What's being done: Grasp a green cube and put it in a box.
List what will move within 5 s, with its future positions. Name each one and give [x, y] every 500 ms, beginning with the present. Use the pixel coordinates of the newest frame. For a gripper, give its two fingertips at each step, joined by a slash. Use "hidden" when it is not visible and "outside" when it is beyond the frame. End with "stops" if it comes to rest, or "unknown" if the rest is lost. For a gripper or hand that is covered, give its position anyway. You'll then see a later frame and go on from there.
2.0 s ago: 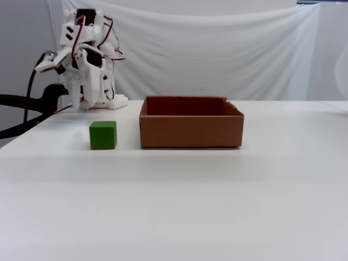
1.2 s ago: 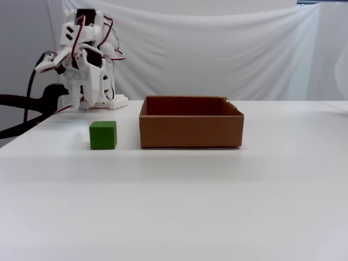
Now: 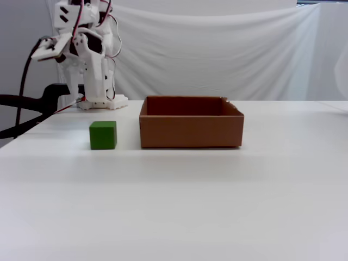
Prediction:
green cube: [103, 135] [103, 135] [103, 135] [103, 135] [103, 135] [103, 135] [102, 135] [101, 135] [107, 113] [140, 89] [159, 95]
white robot gripper: [75, 99]/[98, 97] [70, 103]/[98, 102] [68, 111]/[101, 110] [75, 119]/[112, 118] [83, 131]/[121, 130] [85, 135]/[119, 134] [88, 138]/[118, 139] [88, 139]/[117, 140] [93, 116]/[123, 117] [127, 94]/[155, 92] [147, 99]/[173, 98]

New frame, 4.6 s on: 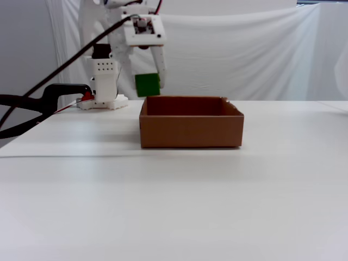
green cube: [147, 85] [162, 98] [177, 111] [186, 119] [185, 121] stops
white robot gripper: [135, 89]/[162, 88] [150, 101]/[176, 100] [164, 113]/[190, 113] [173, 121]/[198, 120] [157, 107]/[186, 106] [113, 89]/[140, 87] [82, 97]/[100, 92] [80, 107]/[94, 98] stops

